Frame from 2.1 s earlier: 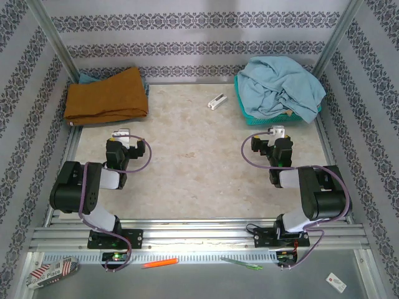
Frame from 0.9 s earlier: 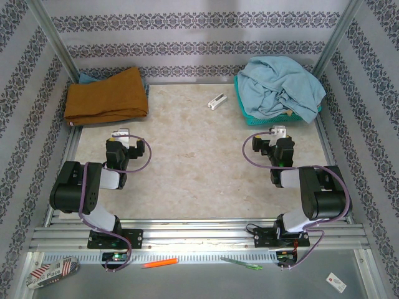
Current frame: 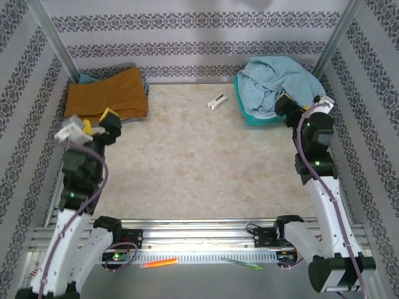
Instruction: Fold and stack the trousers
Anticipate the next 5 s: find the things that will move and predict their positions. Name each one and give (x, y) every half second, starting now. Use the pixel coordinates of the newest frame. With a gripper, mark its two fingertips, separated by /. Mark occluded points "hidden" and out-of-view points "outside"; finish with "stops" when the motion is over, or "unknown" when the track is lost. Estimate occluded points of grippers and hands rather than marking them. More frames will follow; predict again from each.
light blue trousers: (279, 87) (279, 87) (278, 87) (273, 83) (251, 93) (221, 134) (215, 151) (215, 150) (213, 149) (211, 150) (208, 155)
robot's left gripper: (90, 120)/(111, 110) (127, 150)/(143, 141) (137, 151)/(151, 143) (139, 144)/(151, 137) (133, 137)/(145, 132) (118, 143)/(131, 138) (140, 154)/(155, 149) (164, 190)/(185, 194) (170, 181)/(171, 181) (135, 157)/(135, 157) (126, 170)/(129, 168)
robot's right gripper: (284, 97)/(301, 107) (283, 94)/(299, 109) (281, 89)/(292, 97) (281, 80)/(281, 80) (247, 72)/(247, 72) (161, 143)/(174, 139) (217, 120)/(233, 121) (246, 136)/(263, 145) (247, 139)/(247, 139) (265, 127)/(265, 127) (244, 145)/(244, 145)

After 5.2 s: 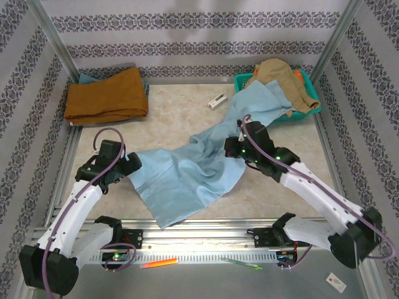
light blue trousers: (207, 158) (206, 157) (206, 157) (207, 153) (197, 141) (180, 140) (172, 140) (173, 140) (176, 142) (178, 144) (181, 155)
robot's left gripper: (114, 173)/(135, 162) (166, 189)/(183, 196) (179, 208)/(188, 215) (181, 198)/(181, 198) (132, 142)/(132, 142) (106, 132)/(106, 132) (112, 134)/(128, 120) (142, 185)/(156, 180) (149, 180)/(149, 180) (149, 177)/(149, 177) (143, 179)/(143, 179)
robot's right gripper: (227, 143)/(227, 143) (245, 134)/(245, 134) (251, 142)/(251, 142) (255, 142)/(255, 142) (245, 111)/(245, 111) (200, 80)/(211, 84) (229, 110)/(244, 114) (228, 133)/(241, 138) (236, 128)/(236, 128) (239, 134)/(239, 134) (213, 161)/(227, 161)

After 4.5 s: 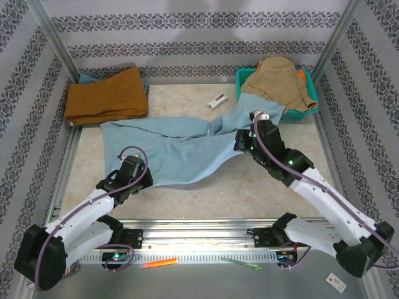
light blue trousers: (178, 143) (180, 154) (180, 159) (180, 159) (179, 160) (188, 165) (190, 166) (190, 167) (190, 168) (190, 168) (197, 166)
robot's left gripper: (149, 176)/(149, 176) (143, 179)/(143, 179) (144, 175)/(157, 171) (145, 176)/(162, 171) (142, 176)/(157, 169) (136, 183)/(150, 175) (139, 169)/(155, 161) (141, 167)/(156, 159) (138, 172)/(152, 164) (137, 180)/(144, 176) (137, 178)/(143, 174)
robot's right gripper: (240, 132)/(240, 132) (213, 160)/(226, 160) (268, 150)/(283, 160) (268, 151)/(280, 160) (272, 157)/(272, 157) (306, 161)/(313, 172) (255, 151)/(268, 160) (268, 177)/(274, 191) (265, 175)/(268, 189) (270, 173)/(270, 173) (289, 136)/(289, 136)

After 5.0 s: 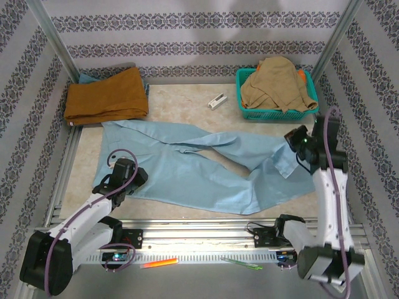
light blue trousers: (197, 166) (198, 165) (200, 165) (200, 171) (201, 176) (201, 177) (200, 176) (199, 176) (198, 173) stops
robot's left gripper: (137, 178)/(143, 174) (137, 170)/(149, 162) (146, 147)/(161, 139) (138, 170)/(151, 160) (130, 148)/(147, 138) (140, 158)/(154, 150) (149, 158)/(153, 154) (154, 133)/(154, 133) (154, 126)/(155, 125) (140, 133)/(157, 123) (146, 169)/(161, 158)
robot's right gripper: (289, 137)/(289, 137) (290, 97)/(299, 109) (227, 152)/(238, 157) (221, 170)/(232, 174) (225, 162)/(236, 167) (226, 161)/(237, 167) (227, 163)/(237, 168) (227, 164)/(237, 169) (226, 163)/(236, 168) (228, 161)/(239, 166) (245, 158)/(257, 165)

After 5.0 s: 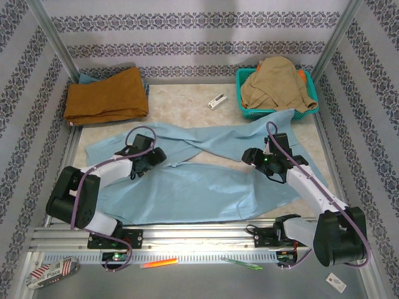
light blue trousers: (196, 172) (186, 171) (178, 169) (179, 169) (179, 169) (179, 169) (180, 172) stops
robot's left gripper: (146, 168)/(161, 158) (121, 171)/(133, 157) (124, 168)/(137, 153) (128, 168)/(140, 154) (137, 169)/(150, 156) (139, 172)/(153, 160) (139, 172)/(152, 160) (141, 162)/(154, 151) (165, 131)/(179, 122) (183, 131)/(197, 125) (180, 122)/(194, 115)
robot's right gripper: (245, 158)/(257, 165) (264, 146)/(276, 156) (264, 144)/(273, 150) (282, 139)/(282, 139) (287, 153)/(294, 161) (273, 152)/(276, 154) (289, 137)/(289, 137) (301, 149)/(304, 153) (256, 133)/(266, 139) (229, 158)/(237, 163) (230, 162)/(240, 167)

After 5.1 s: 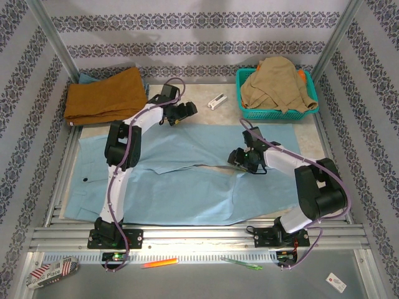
light blue trousers: (181, 173) (181, 173) (185, 170) (187, 169) (188, 169) (190, 170) (190, 170) (193, 161) stops
robot's left gripper: (180, 119)/(193, 112) (163, 137)/(179, 130) (160, 142)/(172, 133) (159, 151)/(170, 140) (149, 159)/(163, 148) (148, 161)/(162, 150) (145, 169)/(160, 157) (145, 159)/(159, 146) (119, 160)/(133, 144) (95, 199)/(104, 179) (93, 217)/(97, 200)
robot's right gripper: (231, 162)/(241, 167) (246, 151)/(256, 158) (262, 163)/(272, 172) (254, 167)/(265, 177) (274, 174)/(281, 187) (288, 179)/(293, 193) (250, 169)/(260, 178) (252, 152)/(261, 160) (239, 147)/(250, 154) (232, 154)/(243, 160) (230, 156)/(240, 162)

